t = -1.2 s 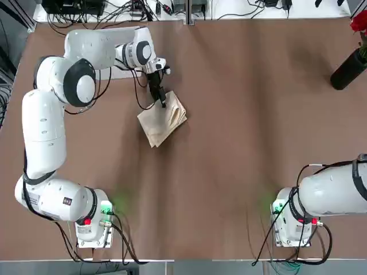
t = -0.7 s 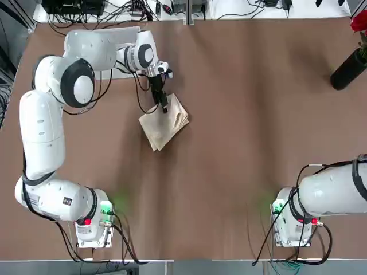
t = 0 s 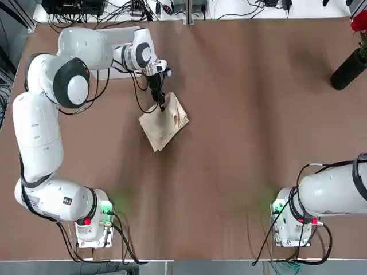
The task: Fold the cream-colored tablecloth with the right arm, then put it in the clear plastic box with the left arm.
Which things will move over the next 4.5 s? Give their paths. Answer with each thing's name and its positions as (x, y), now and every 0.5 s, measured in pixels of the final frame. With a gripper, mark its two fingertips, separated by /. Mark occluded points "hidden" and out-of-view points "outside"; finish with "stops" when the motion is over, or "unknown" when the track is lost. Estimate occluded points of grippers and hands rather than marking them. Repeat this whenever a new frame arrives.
cream-colored tablecloth: (164, 122) (153, 102) (136, 77) (119, 59) (110, 49) (113, 51) (117, 50) stops
left gripper: (162, 111)/(163, 110) (152, 91)/(153, 89) (136, 66)/(138, 65) (119, 49)/(120, 48) (109, 39)/(111, 38) (113, 43)/(115, 41) (113, 36)/(115, 34) outside outside outside
right gripper: (325, 6)/(348, 6) (325, 8)/(348, 7) (321, 11)/(344, 10) (318, 16)/(340, 16) (318, 17)/(340, 17) stops

